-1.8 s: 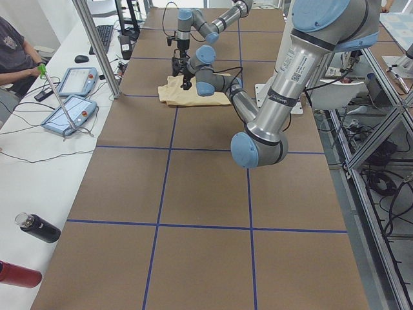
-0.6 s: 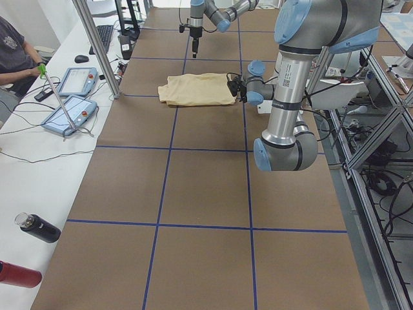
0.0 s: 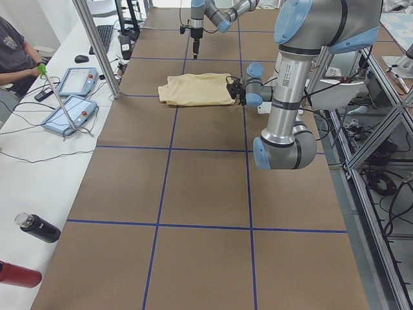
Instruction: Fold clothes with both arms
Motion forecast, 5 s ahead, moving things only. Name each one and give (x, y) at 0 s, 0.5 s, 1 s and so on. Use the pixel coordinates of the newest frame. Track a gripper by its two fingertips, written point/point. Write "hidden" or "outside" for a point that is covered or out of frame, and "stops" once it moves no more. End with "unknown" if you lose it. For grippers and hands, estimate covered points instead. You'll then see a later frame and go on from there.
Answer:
robot's left gripper: (239, 104)/(233, 93) (238, 105)/(232, 95) (237, 105)/(232, 95) (236, 104)/(232, 96) (234, 101)/(232, 97) (231, 100)/(230, 98) (231, 103)/(227, 96) (231, 103)/(227, 94) (233, 100)/(229, 91) (233, 103)/(229, 95) (233, 105)/(229, 97)

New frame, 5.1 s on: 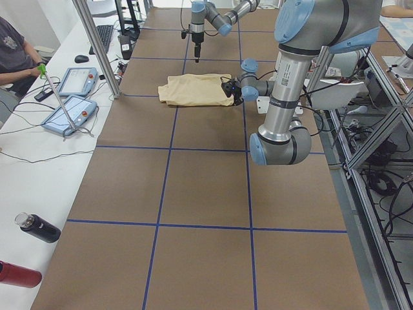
robot's left gripper: (233, 105)/(229, 97) (233, 105)/(228, 98) (232, 104)/(228, 98) (230, 99)/(229, 99) (230, 94)/(229, 94) stops
robot's right gripper: (197, 63)/(199, 58) (197, 63)/(199, 58) (197, 63)/(199, 58) (198, 63)/(199, 58) (205, 70)/(209, 65) (216, 76)/(222, 71) (226, 79)/(232, 73) (228, 82)/(233, 75) (229, 85)/(234, 77) (229, 85)/(234, 78) (231, 84)/(233, 81)

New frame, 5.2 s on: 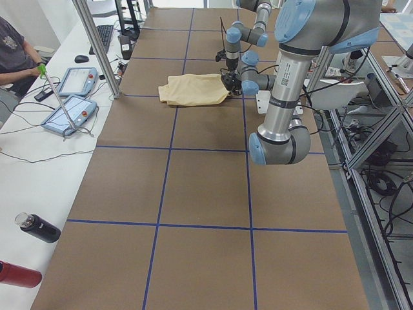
pale yellow shirt: (196, 90) (200, 90) (205, 90) (210, 90) (204, 91) (199, 91) (197, 92) stops
robot's left gripper: (230, 94)/(230, 93) (230, 92)/(230, 92) (236, 91)/(236, 91) (246, 89)/(246, 88) (235, 80)/(235, 80) (206, 80)/(206, 79) (188, 89)/(188, 88) (186, 90)/(186, 89) (183, 90)/(183, 87) (177, 96)/(174, 82) (170, 103)/(169, 88)
robot's right gripper: (231, 82)/(232, 82) (231, 80)/(231, 80) (235, 78)/(235, 78) (244, 76)/(244, 76) (228, 68)/(228, 68) (204, 64)/(205, 64) (190, 71)/(191, 70) (186, 75)/(187, 74) (185, 75)/(187, 73) (184, 70)/(189, 66) (201, 86)/(203, 80)

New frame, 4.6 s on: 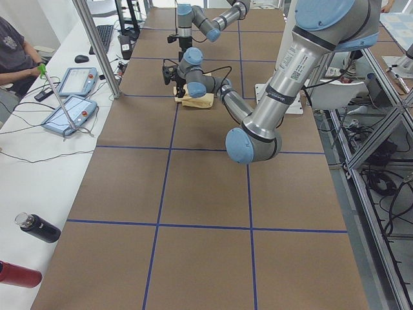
robot's left gripper: (176, 96)/(173, 82) (169, 104)/(168, 89) (166, 108)/(166, 93) (167, 112)/(167, 97) (169, 112)/(168, 97) (169, 108)/(169, 93) (163, 115)/(164, 99) (148, 119)/(153, 103) (136, 141)/(142, 126) (127, 170)/(137, 155) (138, 196)/(150, 179)
robot's right gripper: (185, 70)/(190, 66) (202, 88)/(203, 81) (199, 96)/(198, 87) (184, 98)/(183, 89) (168, 94)/(168, 85) (161, 77)/(161, 69) (164, 56)/(165, 49) (173, 36)/(173, 30) (180, 27)/(181, 21) (184, 21)/(185, 15) (192, 10)/(191, 4)

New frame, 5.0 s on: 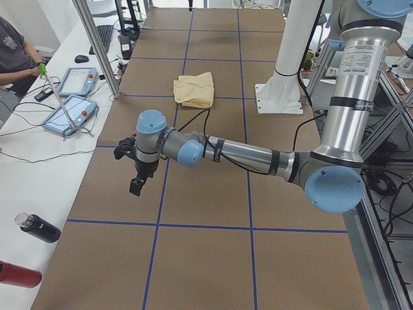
robot's left gripper: (137, 194)/(149, 178) (145, 221)/(158, 200) (165, 235)/(173, 212) (168, 228)/(173, 204) (167, 222)/(172, 200) stops
robot's right gripper: (191, 11)/(190, 5) (201, 2)/outside (207, 3)/outside (210, 5)/(210, 1) (209, 5)/(209, 0) (205, 6)/(206, 1) (206, 5)/(208, 0) stops

